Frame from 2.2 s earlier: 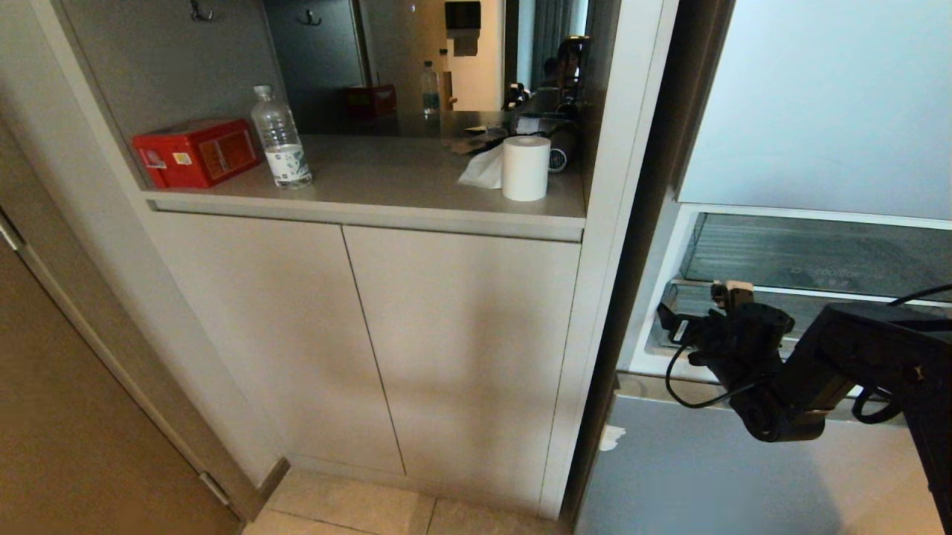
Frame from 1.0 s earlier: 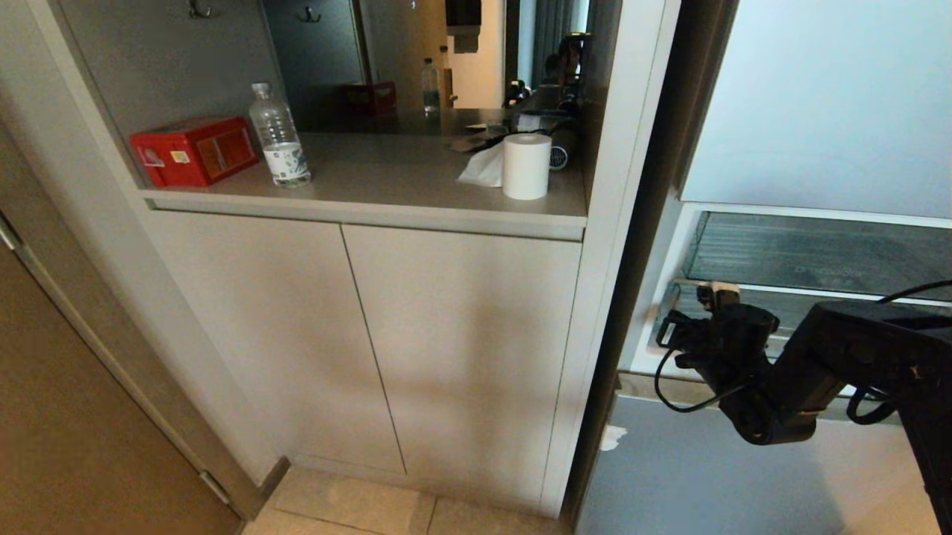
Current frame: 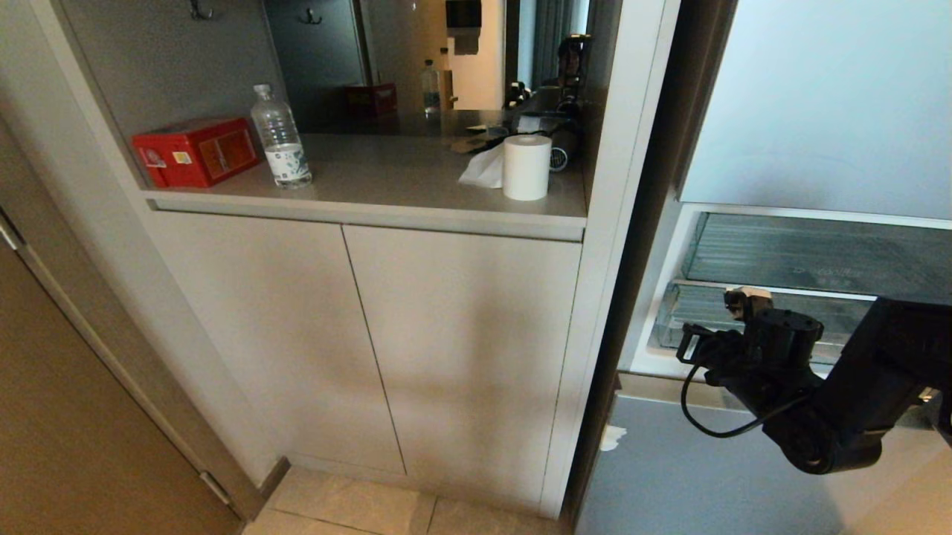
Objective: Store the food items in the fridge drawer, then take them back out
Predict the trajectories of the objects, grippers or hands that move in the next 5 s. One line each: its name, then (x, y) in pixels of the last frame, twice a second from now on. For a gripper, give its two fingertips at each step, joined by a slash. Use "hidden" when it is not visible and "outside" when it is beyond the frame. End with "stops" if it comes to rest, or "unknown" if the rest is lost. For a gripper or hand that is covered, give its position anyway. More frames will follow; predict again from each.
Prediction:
robot's right gripper: (682, 321)/(689, 322) (665, 309)/(701, 314) (655, 300)/(701, 306) (653, 301)/(702, 307) (657, 300)/(708, 307) (656, 303)/(708, 310) (656, 301)/(708, 309) (657, 304)/(688, 308) (662, 303)/(663, 304) (664, 307)/(665, 308) (681, 321)/(682, 322)

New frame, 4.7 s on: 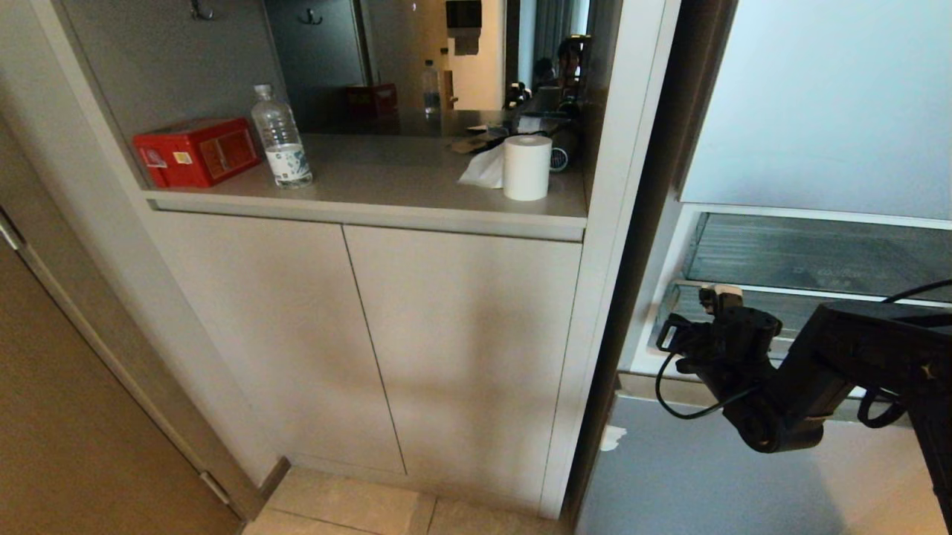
robot's right gripper: (667, 311)/(668, 311) (687, 316)/(689, 317) (692, 316)/(707, 319) (673, 307)/(714, 311) (660, 311)/(709, 315) (656, 299)/(708, 304) (655, 296)/(704, 301) (661, 301)/(662, 301) (659, 302)/(661, 302) (673, 318)/(674, 318) (738, 342)/(739, 342)

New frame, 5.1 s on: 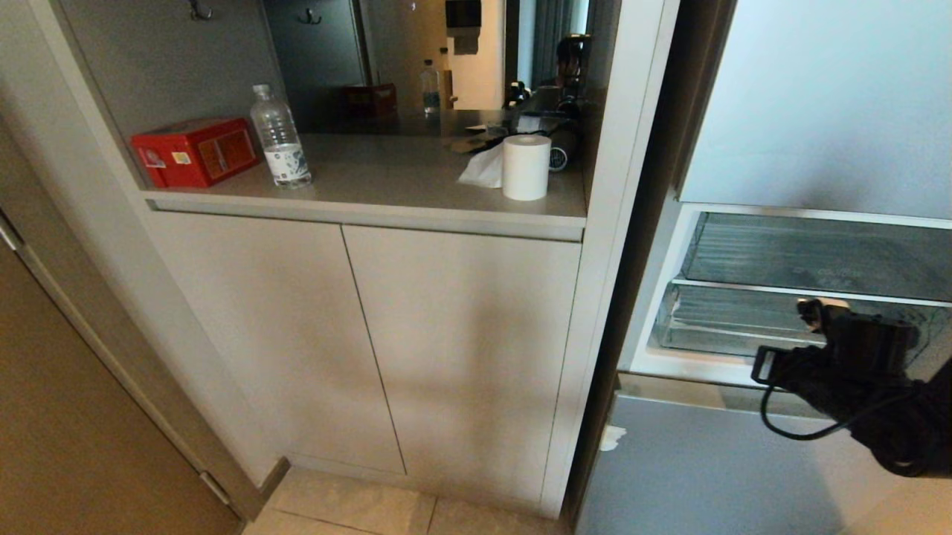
clear plastic fridge drawer: (788, 318) (789, 316) (796, 306) (806, 291) (814, 281) stops
robot's right gripper: (752, 344)/(753, 345) (825, 375)/(826, 375) (847, 408)/(849, 408) (814, 387)/(815, 387) (737, 332)/(741, 331) (687, 286)/(726, 286) (681, 271)/(733, 274) (675, 261)/(730, 266) (671, 255)/(727, 260) (674, 255)/(705, 257) (677, 257)/(680, 257)

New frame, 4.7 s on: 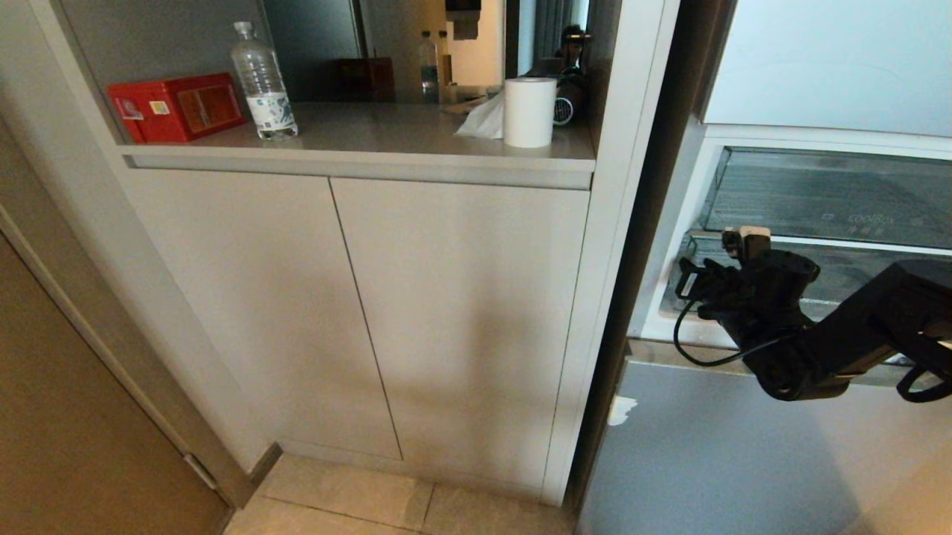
clear plastic fridge drawer: (814, 281) (814, 281) (819, 287) (831, 303) (837, 312) (837, 312) (837, 312) (838, 313) (843, 322) (849, 335) (853, 343)
robot's right gripper: (676, 256)/(693, 257) (677, 257)/(680, 257) (688, 268)/(690, 268) (717, 297)/(720, 298) (757, 322)/(791, 327) (798, 301)/(868, 312) (773, 270)/(853, 272) (759, 283)/(829, 284) (786, 304)/(861, 309) (824, 316)/(909, 326) (837, 336)/(926, 348)

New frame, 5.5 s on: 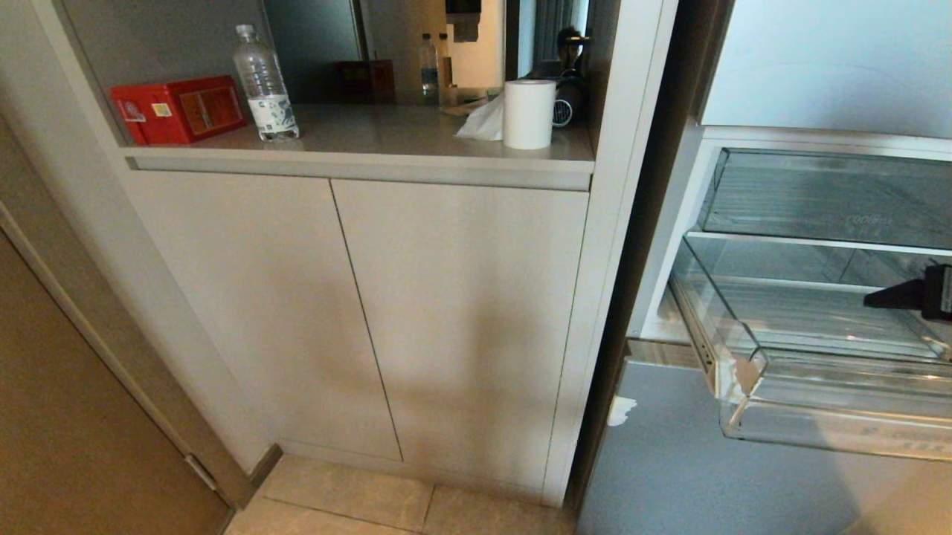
clear plastic fridge drawer: (854, 346) (854, 346) (854, 346) (854, 346) (827, 339) (683, 300) (537, 290) (439, 293) (445, 295) (445, 304) (443, 315)
robot's right gripper: (859, 292)/(923, 307) outside outside outside outside outside outside outside outside outside outside

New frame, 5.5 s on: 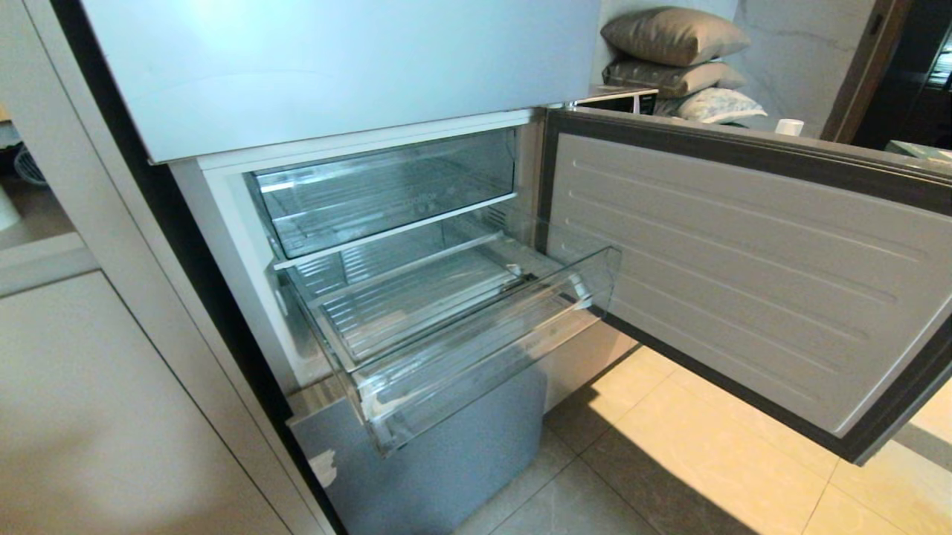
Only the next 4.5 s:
robot's right gripper: outside outside outside outside outside outside outside outside outside (861, 171)/outside

